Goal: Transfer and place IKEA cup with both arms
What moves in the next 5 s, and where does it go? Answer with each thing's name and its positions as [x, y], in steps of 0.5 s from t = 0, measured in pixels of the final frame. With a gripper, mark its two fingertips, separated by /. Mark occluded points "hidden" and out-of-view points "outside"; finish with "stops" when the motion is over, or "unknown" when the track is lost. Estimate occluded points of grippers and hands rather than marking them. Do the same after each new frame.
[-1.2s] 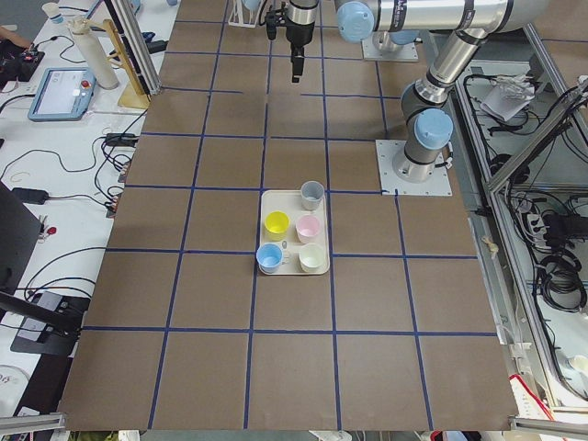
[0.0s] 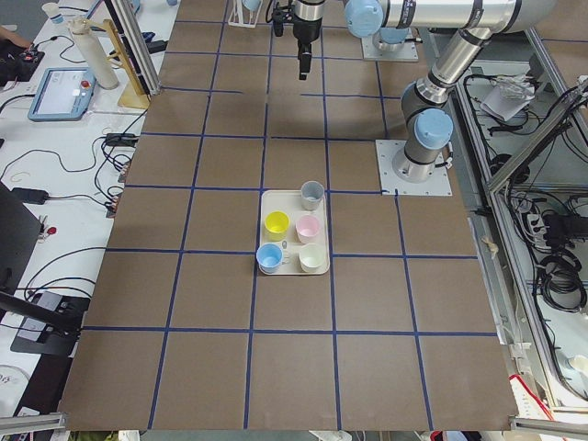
robot's left gripper: [302, 80]/[300, 62] [302, 80]/[301, 61] [300, 82]/[298, 63] [296, 85]/[294, 66] [295, 86]/[294, 67] [297, 84]/[295, 65] [295, 79]/[294, 59] [292, 59]/[292, 33] [291, 37]/[291, 7] [292, 29]/outside [292, 24]/outside
robot's right gripper: outside outside outside outside outside outside outside [254, 1]/outside [254, 0]/outside outside outside

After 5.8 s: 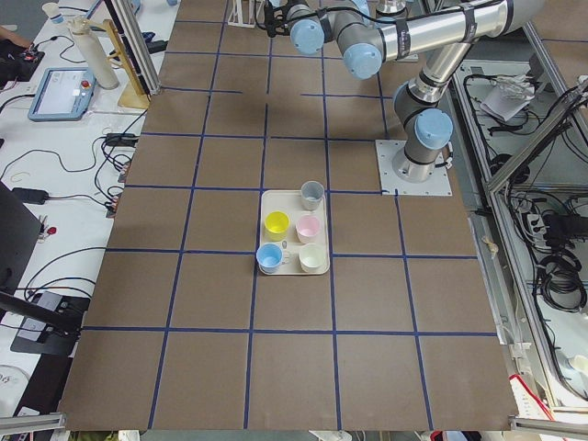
robot's left gripper: [292, 15]/outside [292, 14]/outside [291, 9]/outside [287, 5]/outside outside outside outside outside outside outside outside

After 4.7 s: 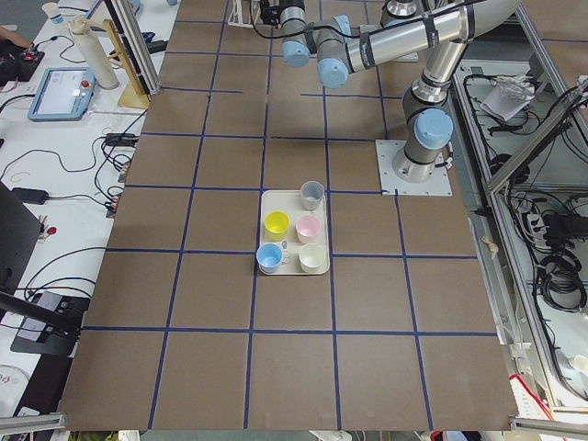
light blue cup: hidden hidden hidden hidden [270, 63] [274, 95] [278, 148] [274, 176] [272, 185] [271, 194] [272, 198]
robot's left gripper: outside outside outside outside [267, 39]/[267, 38] [271, 97]/[271, 96] [284, 148]/[284, 147] [277, 173]/[278, 172] [271, 188]/[271, 187] [273, 196]/[274, 195] [277, 196]/[278, 195]
robot's right gripper: outside outside outside outside [270, 10]/[282, 4] [268, 13]/outside [271, 7]/outside outside outside stops

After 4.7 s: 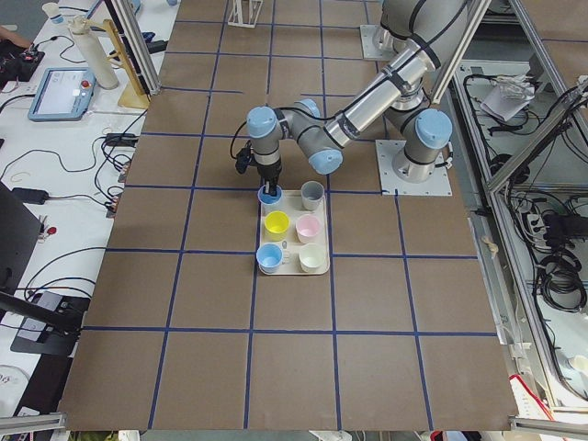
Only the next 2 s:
robot's left gripper: [275, 196]/[275, 195] [279, 197]/[279, 195] [280, 195]/[283, 180] [272, 161]/[276, 139] [285, 107]/[287, 85]

